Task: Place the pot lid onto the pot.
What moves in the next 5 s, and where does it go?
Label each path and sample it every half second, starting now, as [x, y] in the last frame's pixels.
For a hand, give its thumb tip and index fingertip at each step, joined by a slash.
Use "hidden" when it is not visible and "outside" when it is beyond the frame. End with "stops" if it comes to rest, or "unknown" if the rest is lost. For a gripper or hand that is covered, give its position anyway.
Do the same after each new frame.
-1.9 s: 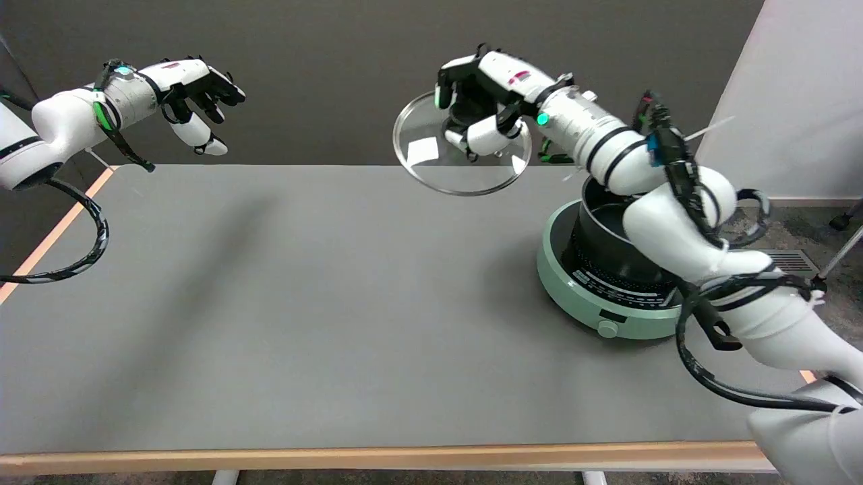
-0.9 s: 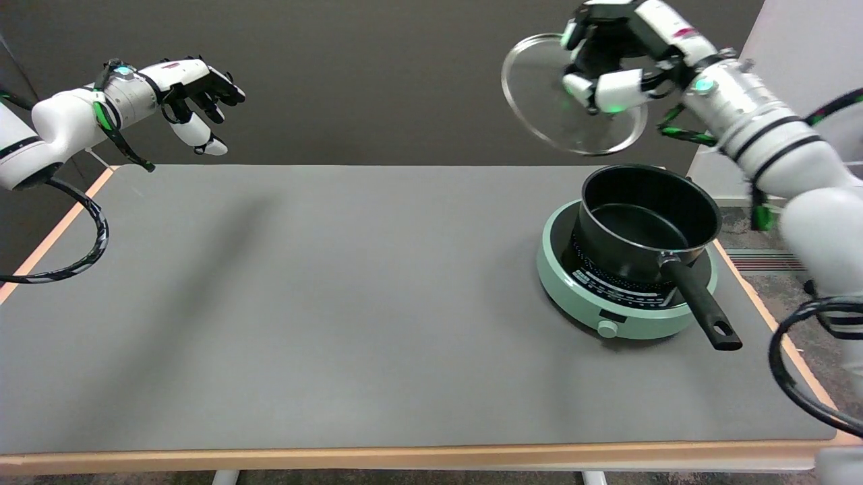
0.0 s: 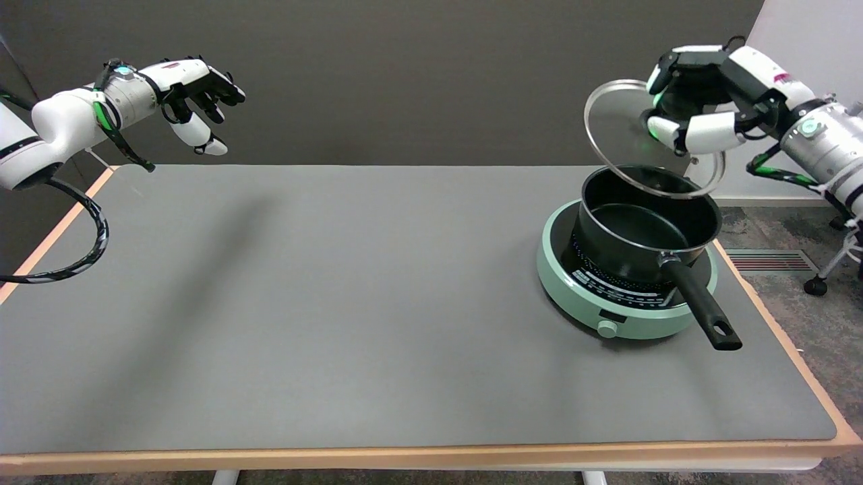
glass pot lid: [655, 139] [658, 168] [651, 190] [654, 199] [653, 201] [653, 201] [655, 203] [654, 206] [651, 204] stops
right robot hand: [650, 123]/[651, 92] [653, 152]/[650, 123] [643, 174]/[641, 147] [646, 182]/[641, 158] [643, 183]/[639, 160] [643, 182]/[639, 159] [645, 185]/[641, 162] [642, 190]/[635, 166] [639, 189]/[631, 164] [634, 191]/[624, 163] [631, 193]/[619, 164]

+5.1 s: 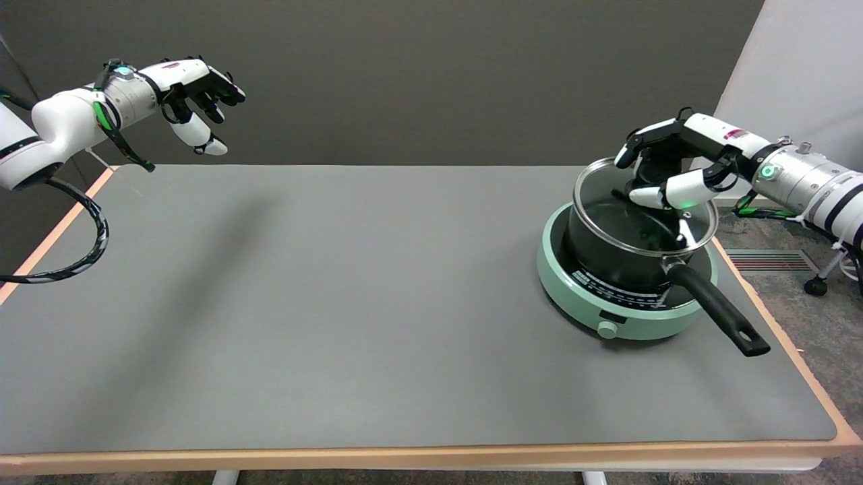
right robot hand: [631, 194]/[619, 164] [632, 178]/[618, 160] [634, 175]/[619, 154] [640, 164]/[626, 130] [654, 147]/[647, 92] [650, 160]/[644, 98] [630, 188]/[621, 126] [636, 202]/[626, 141] [641, 203]/[631, 144] [642, 198]/[631, 142] [643, 194]/[633, 140]

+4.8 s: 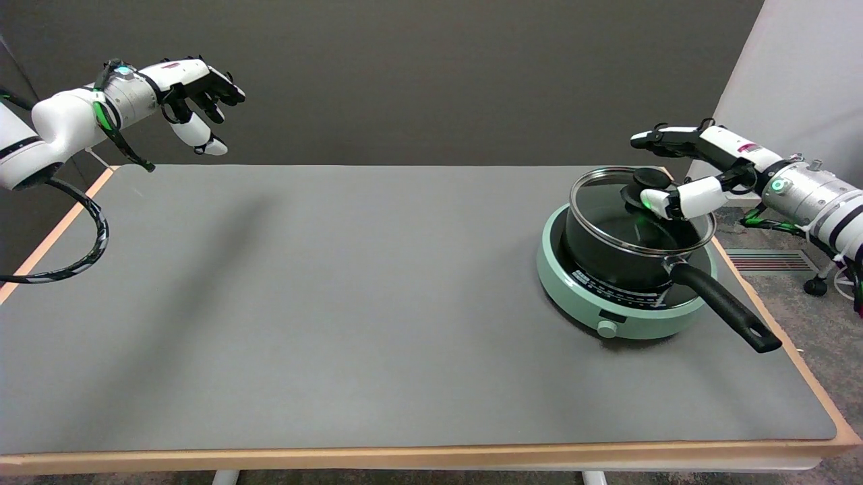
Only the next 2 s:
right robot hand: [643, 195]/[632, 140] [642, 193]/[634, 140] [637, 186]/[625, 131] [632, 163]/[618, 109] [663, 115]/[642, 65]

